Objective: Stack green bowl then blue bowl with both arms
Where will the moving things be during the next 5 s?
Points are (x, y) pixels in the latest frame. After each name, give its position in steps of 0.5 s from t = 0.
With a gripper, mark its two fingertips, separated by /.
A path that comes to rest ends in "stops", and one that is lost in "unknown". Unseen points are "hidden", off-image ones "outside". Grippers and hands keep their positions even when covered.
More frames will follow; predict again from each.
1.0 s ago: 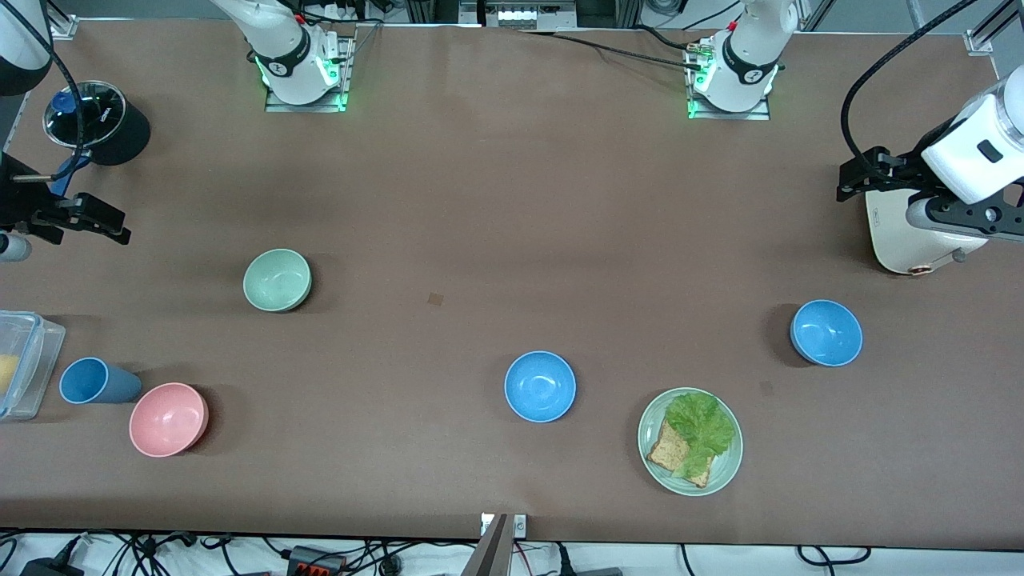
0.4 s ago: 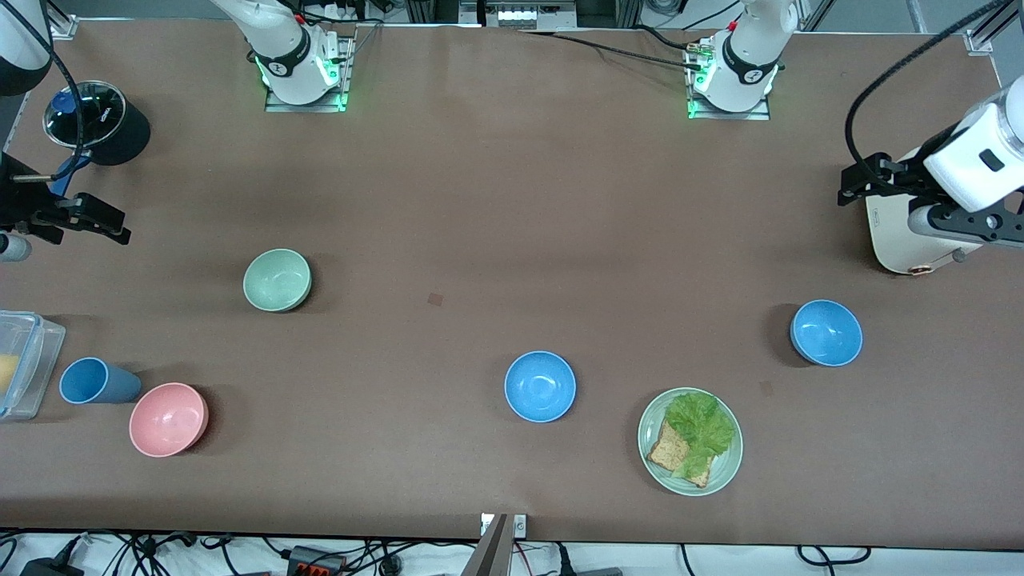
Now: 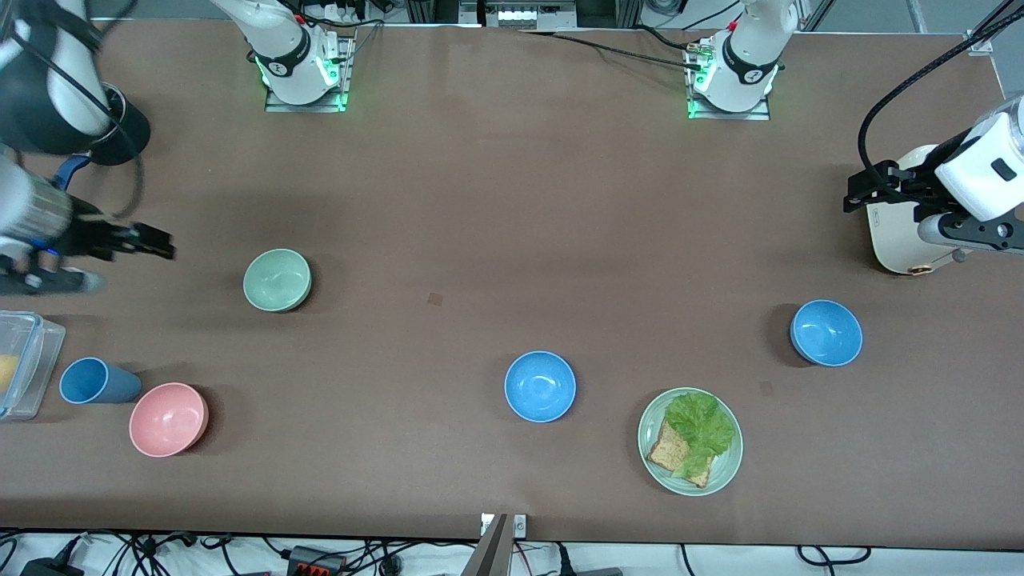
green bowl: (277, 280) (277, 280) (277, 280) (277, 280) (297, 285) (357, 272) (426, 255) (495, 237) (509, 234) stops
blue bowl: (826, 333) (826, 333) (826, 333) (826, 333) (826, 333) (822, 332) (817, 330) (812, 328) (748, 305) (669, 275) (589, 246)
robot's left gripper: (847, 206)/(911, 216) (844, 214)/(905, 222) (837, 284)/(886, 287) (795, 315)/(838, 317) (805, 320)/(850, 323) (831, 332)/(874, 336) (829, 334)/(855, 336) (841, 335)/(844, 335) (817, 310)/(820, 310) (734, 271)/(736, 271) (621, 242)/(624, 242)
robot's right gripper: (116, 256)/(171, 254) (219, 293)/(266, 288) (210, 289)/(252, 289) (236, 278)/(257, 278) (260, 283)/(262, 283) (384, 273)/(386, 272) (464, 249)/(466, 249) (475, 234)/(477, 234) (465, 240)/(492, 240) (328, 276)/(377, 288) (223, 309)/(270, 328)

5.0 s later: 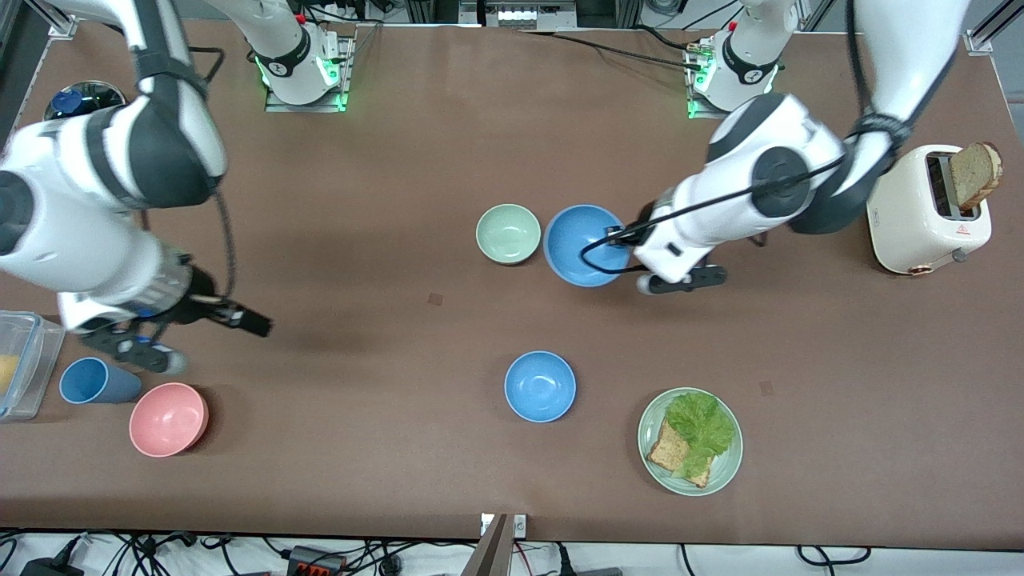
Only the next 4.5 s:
blue bowl: (586, 245) (542, 240) (518, 234) (512, 227) stops
robot's left gripper: (616, 242)/(619, 241) (561, 234)/(564, 234) (549, 231)/(552, 231) (543, 224)/(546, 224) (538, 224)/(540, 224) (533, 233)/(543, 230) (574, 256)/(594, 248) (658, 290)/(681, 285) (764, 304)/(811, 309) (838, 265)/(903, 263)
robot's right gripper: (216, 311)/(264, 329) (59, 308)/(116, 320) (37, 280)/(100, 286) (61, 256)/(121, 261) (64, 252)/(125, 254) (69, 238)/(129, 240) (66, 234)/(127, 236) (73, 234)/(134, 234) stops

